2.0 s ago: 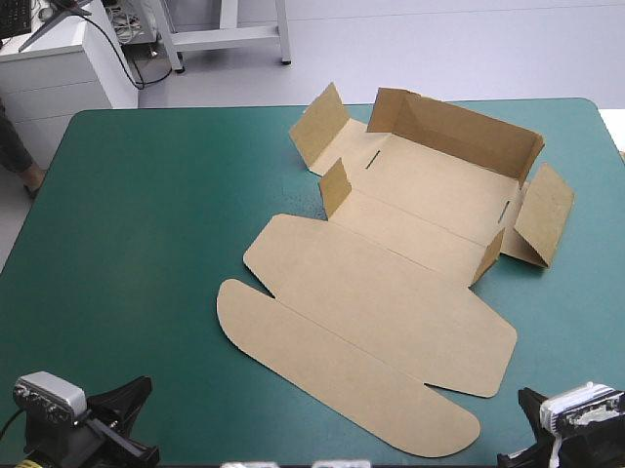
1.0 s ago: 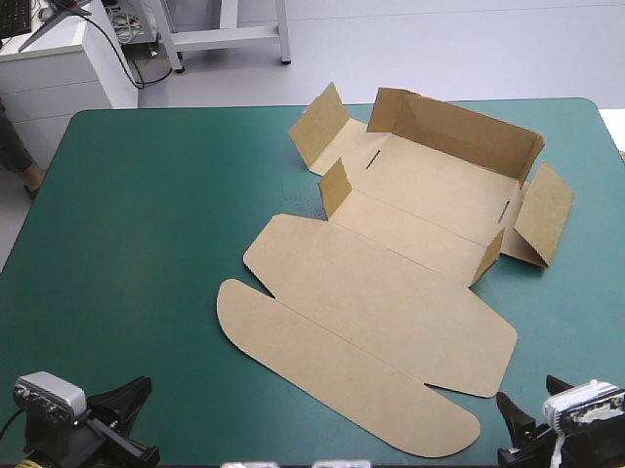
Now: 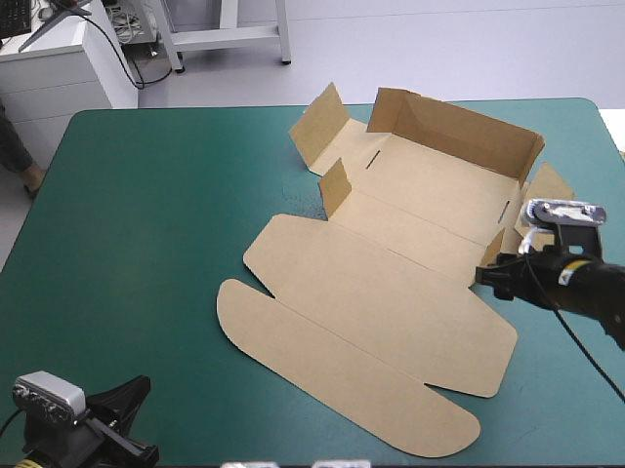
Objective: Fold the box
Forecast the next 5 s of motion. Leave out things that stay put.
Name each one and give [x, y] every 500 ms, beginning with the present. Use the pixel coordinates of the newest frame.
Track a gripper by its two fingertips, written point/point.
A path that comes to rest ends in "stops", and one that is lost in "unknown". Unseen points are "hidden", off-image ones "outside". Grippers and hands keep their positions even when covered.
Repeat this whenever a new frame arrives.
brown cardboard box: [396, 270] [396, 270] [396, 270] [396, 272] [391, 250] [374, 264] [353, 292] [331, 319] [327, 329] stops
right gripper: [498, 291]/[539, 288] [472, 250]/[510, 256] [477, 259]/[510, 267] [483, 259]/[492, 262] [467, 213]/[473, 211] [431, 207]/[435, 203] [389, 217]/[392, 211] [347, 226]/[349, 220] [337, 236]/[338, 228] [332, 224]/[335, 204] [357, 173]/[369, 149]

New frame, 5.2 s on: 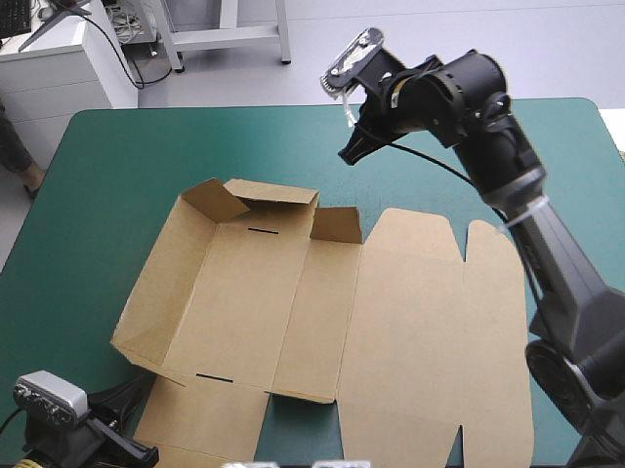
brown cardboard box: [327, 331] [327, 331] [327, 331] [327, 331] [327, 331] [327, 331] [327, 331] [326, 331] [330, 322] [343, 305] [330, 315]
left gripper: [143, 375]/[149, 380] [144, 375]/[150, 380] [143, 374]/[152, 380] [117, 360]/[157, 374] [94, 329]/[140, 335] [113, 324]/[153, 329] [133, 318]/[165, 324] [151, 314]/[173, 319] [173, 284]/[180, 288] [204, 225]/[210, 230] [244, 199]/[247, 205]
right gripper: [373, 149]/[390, 126] [443, 259]/[455, 245] [510, 363]/[517, 358] [510, 370]/[517, 365] [501, 370]/[507, 365] stops

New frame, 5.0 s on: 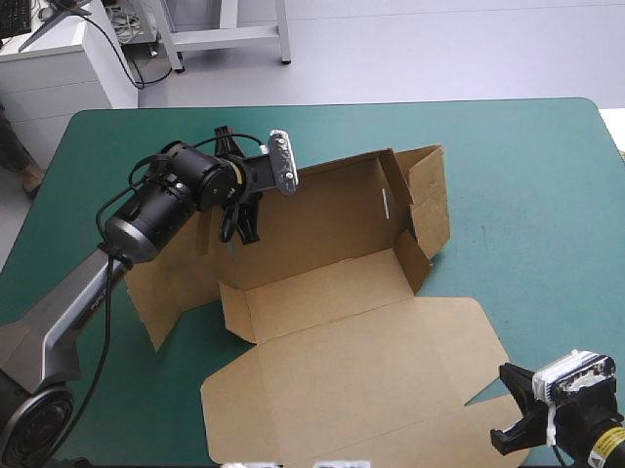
brown cardboard box: [330, 315] [342, 327] [334, 330] stops
left gripper: [245, 199]/[248, 205] [291, 212]/[292, 219] [300, 236]/[300, 243] stops
right gripper: [501, 370]/[507, 365] [501, 370]/[507, 365] [500, 368]/[507, 363] [488, 366]/[525, 348] [506, 340]/[548, 324] [528, 245]/[577, 236] [493, 164]/[542, 157] [469, 140]/[512, 133] [459, 163]/[493, 157] [444, 177]/[471, 173] [446, 200]/[461, 197]

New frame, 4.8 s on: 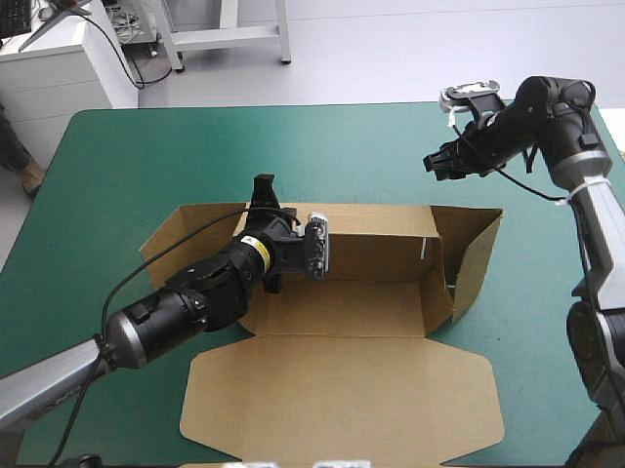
brown cardboard box: [334, 331] [333, 331] [330, 333] [329, 333] [327, 334] [327, 334] [327, 334] [327, 334] [329, 335] [320, 329] [317, 319]
left gripper: [300, 234]/[300, 241] [300, 234]/[300, 241] [300, 234]/[300, 241] [300, 234]/[300, 241] [300, 234]/[300, 241] [300, 234]/[300, 241] [300, 234]/[300, 241] [300, 234]/[300, 241] [302, 229]/[305, 265] [307, 227]/[313, 278] [298, 224]/[307, 275]
right gripper: [441, 177]/[465, 175] [450, 223]/[458, 221] [450, 261]/[457, 258] [433, 287]/[442, 283] [410, 283]/[421, 278] [401, 281]/[427, 275] [404, 276]/[434, 271] [415, 274]/[425, 273] [413, 266]/[421, 265] [394, 249]/[402, 247] [400, 239]/[407, 239]

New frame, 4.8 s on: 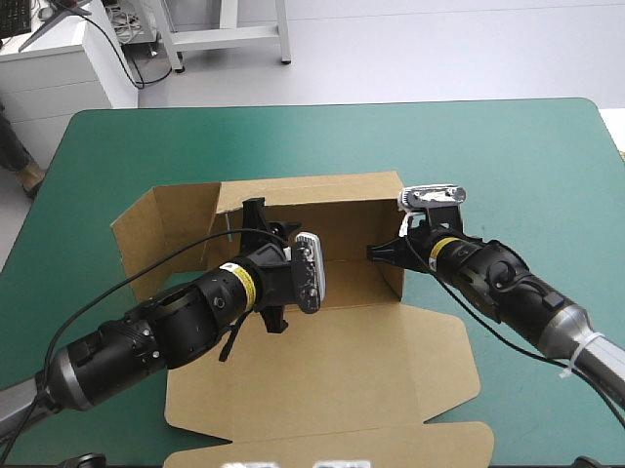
brown cardboard box: [311, 322] [330, 315] [363, 306] [369, 306] [375, 306] [365, 322] stops
left gripper: [299, 225]/[306, 277] [298, 221]/[309, 270] [244, 198]/[269, 238] [188, 200]/[216, 238] [136, 205]/[166, 242] [201, 286]/[215, 325] [127, 315]/[160, 323] [98, 334]/[121, 335] [99, 353]/[107, 355] [90, 356]/[98, 358] [115, 358]/[123, 360]
right gripper: [393, 243]/[400, 242] [413, 233]/[421, 233] [443, 218]/[451, 218] [440, 204]/[448, 203] [436, 191]/[444, 190] [425, 207]/[433, 205] [424, 208]/[432, 206] [422, 210]/[434, 208] [419, 206]/[445, 201] [429, 180]/[459, 175] [432, 197]/[463, 191]

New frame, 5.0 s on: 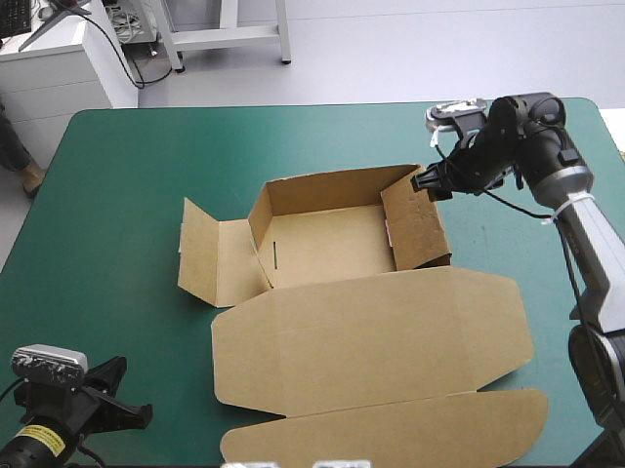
brown cardboard box: [363, 323] [365, 322] [367, 321] [376, 310] [396, 268] [399, 249] stops
left gripper: [117, 358]/[125, 361] [118, 359]/[125, 361] [118, 359]/[126, 362] [118, 360]/[126, 363] [118, 360]/[126, 363] [108, 359]/[140, 365] [106, 337]/[144, 345] [96, 253]/[133, 255] [70, 227]/[101, 227] [105, 233]/[132, 236] [170, 216]/[188, 227]
right gripper: [433, 199]/[464, 192] [432, 210]/[455, 205] [431, 222]/[447, 218] [438, 215]/[447, 212] [475, 170]/[483, 168] [495, 155]/[503, 153] stops

